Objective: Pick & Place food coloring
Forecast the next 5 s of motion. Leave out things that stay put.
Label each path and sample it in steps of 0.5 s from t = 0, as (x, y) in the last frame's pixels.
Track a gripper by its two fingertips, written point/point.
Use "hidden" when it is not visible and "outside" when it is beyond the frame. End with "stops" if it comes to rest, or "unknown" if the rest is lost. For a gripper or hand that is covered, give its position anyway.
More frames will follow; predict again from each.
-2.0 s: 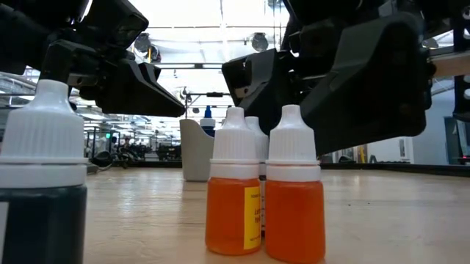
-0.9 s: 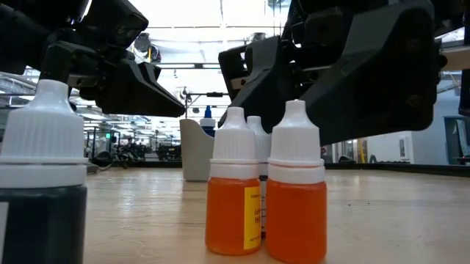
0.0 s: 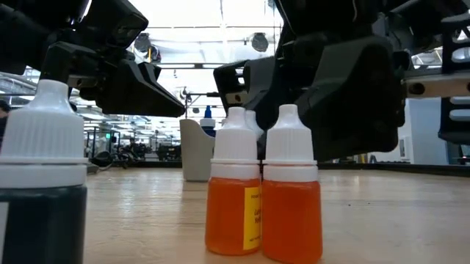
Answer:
dark food coloring bottle with white label: (249, 174) (225, 101) (270, 75) (265, 125) (263, 133) (264, 135) (265, 136) hidden hidden hidden hidden
robot's left gripper: (186, 112)/(184, 113) (186, 112)/(184, 113) (186, 112)/(184, 113) (188, 120)/(186, 121) (194, 125)/(193, 126) stops
robot's right gripper: (225, 141)/(202, 139) (214, 81)/(208, 81) (271, 63)/(270, 63) (264, 120)/(264, 120) (262, 124)/(262, 123) (264, 127)/(264, 127) (264, 129)/(264, 129) (267, 132)/(266, 132) (268, 134)/(268, 134) (273, 139)/(272, 139) (273, 100)/(273, 101)

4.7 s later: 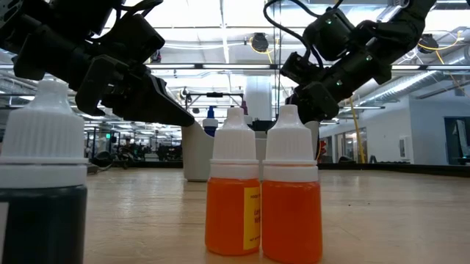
robot's left gripper: (196, 123)/(194, 123) (195, 124)/(194, 124) (197, 119)/(196, 119) (200, 107)/(199, 107) (207, 64)/(204, 64) outside (203, 69)/(202, 68) (235, 20)/outside (131, 77)/outside (162, 120)/outside (132, 168)/outside
robot's right gripper: (271, 137)/(270, 136) (296, 62)/(296, 62) (345, 57)/(345, 57) (357, 66)/(357, 66) (366, 61)/(366, 61) stops

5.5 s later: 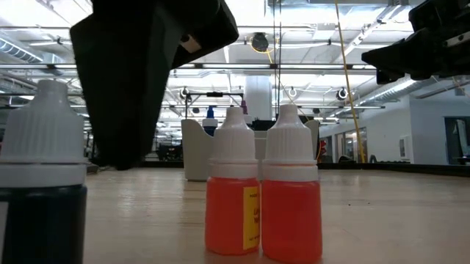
dark teal food coloring bottle: (43, 189) (28, 189) (18, 189) (111, 133) (229, 63) (291, 71) hidden hidden hidden hidden hidden
robot's left gripper: (127, 168)/outside (97, 170)/outside (63, 171)/(8, 170) (142, 76)/(111, 66) outside (300, 63)/(298, 62) (295, 119)/(294, 120) (287, 144)/(286, 145) (282, 151)/(281, 152) (288, 113)/(285, 115) (247, 21)/(246, 19)

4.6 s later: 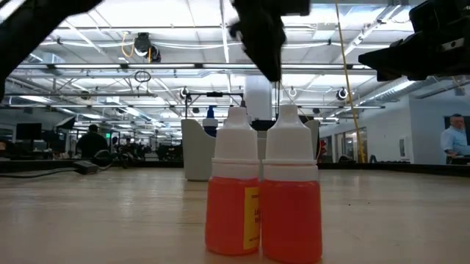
robot's left gripper: (280, 89)/(277, 90) (242, 24)/(242, 23) (202, 61)/(202, 61) (165, 93)/(165, 93) (154, 94)/(154, 94) (132, 40)/(131, 40) (132, 78)/(131, 78) (126, 85)/(125, 85) (130, 86)/(128, 86) (132, 76)/(129, 76) (132, 77)/(129, 76)
robot's right gripper: (362, 65)/(362, 65) (362, 68)/(362, 68) (363, 73)/(363, 73) (362, 74)/(362, 74) (361, 65)/(361, 65) (361, 67)/(361, 67) (361, 66)/(361, 66) (359, 67)/(359, 67) (359, 75)/(359, 75) (364, 41)/(364, 41) (353, 32)/(353, 32)

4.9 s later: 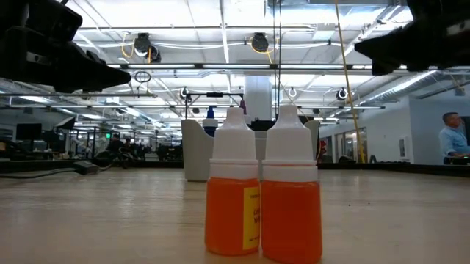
orange food coloring bottle: (291, 189) (291, 189) (291, 189) (291, 189) (291, 189) (291, 189) (291, 189) (287, 190) (291, 133) (297, 62) (285, 76)
robot's left gripper: (132, 77)/(129, 76) (132, 75)/(130, 75) (133, 64)/(131, 63) (134, 61)/(132, 58) stops
robot's right gripper: (356, 42)/(356, 42) outside outside outside/(269, 30) (274, 2)/(266, 69) (266, 108)/(263, 127) (254, 133)/(256, 141) (246, 117)/(249, 124) (249, 117)/(248, 121) (293, 10)/(293, 13) (281, 71)/(282, 72)

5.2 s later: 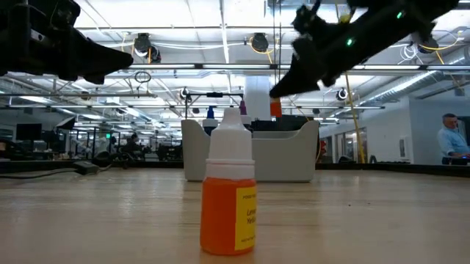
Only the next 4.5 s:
orange food coloring bottle: (275, 103) (272, 120) (278, 125) (283, 131) (283, 134) hidden hidden hidden hidden hidden
robot's left gripper: (134, 58)/(132, 57) (136, 61)/(135, 61) (143, 65)/(141, 64) (143, 65)/(142, 64) (143, 64)/(142, 63) (143, 64)/(142, 63) (139, 58)/(137, 56) (184, 91)/(183, 91) (270, 53)/(264, 49) (242, 63)/(184, 14)
robot's right gripper: (270, 92)/(272, 92) (269, 111)/(270, 112) (273, 116)/(274, 117) (278, 123)/(280, 123) (277, 127)/(278, 127) (276, 127)/(279, 128) (287, 81)/(287, 82) (348, 96)/(348, 96) (355, 97)/(355, 97) (361, 94)/(361, 94)

